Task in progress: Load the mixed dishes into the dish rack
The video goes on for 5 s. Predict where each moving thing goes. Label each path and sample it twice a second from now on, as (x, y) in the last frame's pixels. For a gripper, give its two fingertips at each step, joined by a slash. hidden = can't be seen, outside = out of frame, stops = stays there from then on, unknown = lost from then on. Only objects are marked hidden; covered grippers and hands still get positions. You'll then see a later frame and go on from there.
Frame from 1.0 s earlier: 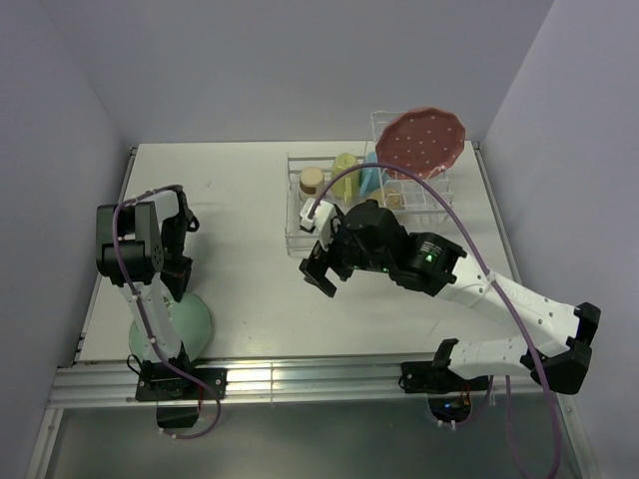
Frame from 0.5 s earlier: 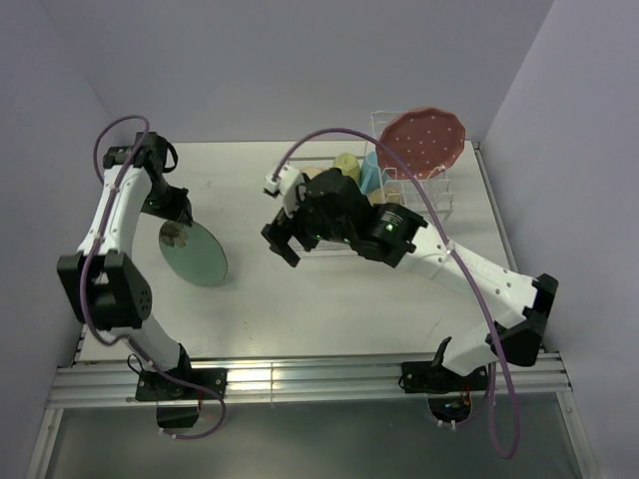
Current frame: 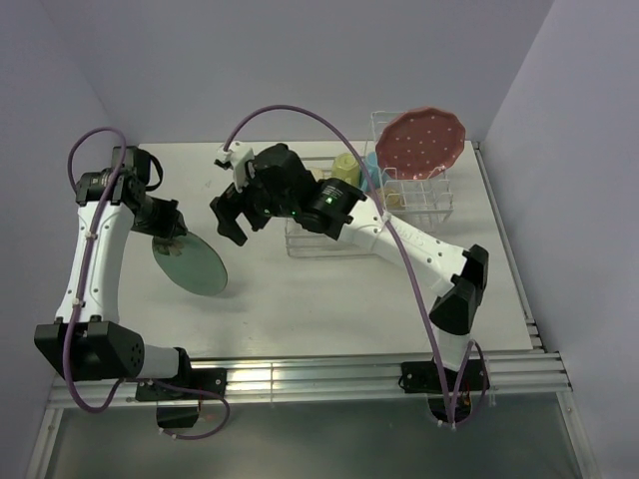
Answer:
green plate with flower print: (190, 262) (194, 262) (198, 259) (212, 256) (254, 255) (290, 228) (344, 191) (394, 148) (410, 156) (423, 168) (426, 171)
robot's left gripper: (184, 231)/(184, 231) (186, 229)/(186, 229) (189, 229)/(189, 229) (191, 239)/(193, 225) (191, 249)/(201, 210) (194, 260)/(207, 224) (193, 269)/(208, 236) (189, 279)/(205, 248) (194, 287)/(210, 258) (200, 286)/(218, 258) (201, 287)/(219, 259)
robot's right gripper: (219, 232)/(243, 202) (192, 259)/(212, 229) (206, 259)/(214, 247) (213, 251)/(217, 246) (263, 253)/(265, 247) (315, 229)/(316, 221) (375, 188)/(376, 179) (421, 143)/(423, 134) (429, 153)/(431, 146) (443, 161)/(446, 154) (442, 169)/(444, 161)

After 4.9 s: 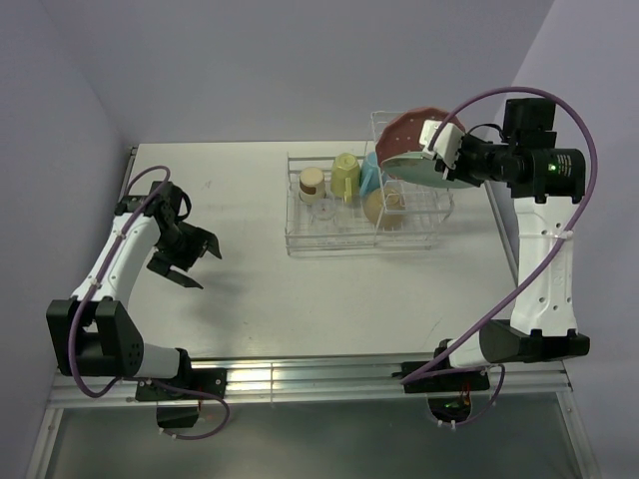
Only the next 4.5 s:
robot's left gripper: (201, 286)/(218, 259) (202, 286)/(219, 258) (203, 287)/(220, 260) (204, 287)/(221, 260) (204, 286)/(221, 259) (205, 286)/(222, 260) (206, 286)/(223, 259) (210, 284)/(225, 256) (219, 281)/(232, 251) (238, 271)/(253, 240)
robot's right gripper: (443, 166)/(445, 159) (440, 171)/(442, 164) (441, 172)/(442, 165) (435, 172)/(437, 165) (431, 163)/(438, 135) (426, 161)/(436, 120) (427, 154)/(441, 109) (419, 142)/(442, 97) (399, 140)/(435, 114) (368, 216)/(397, 218)

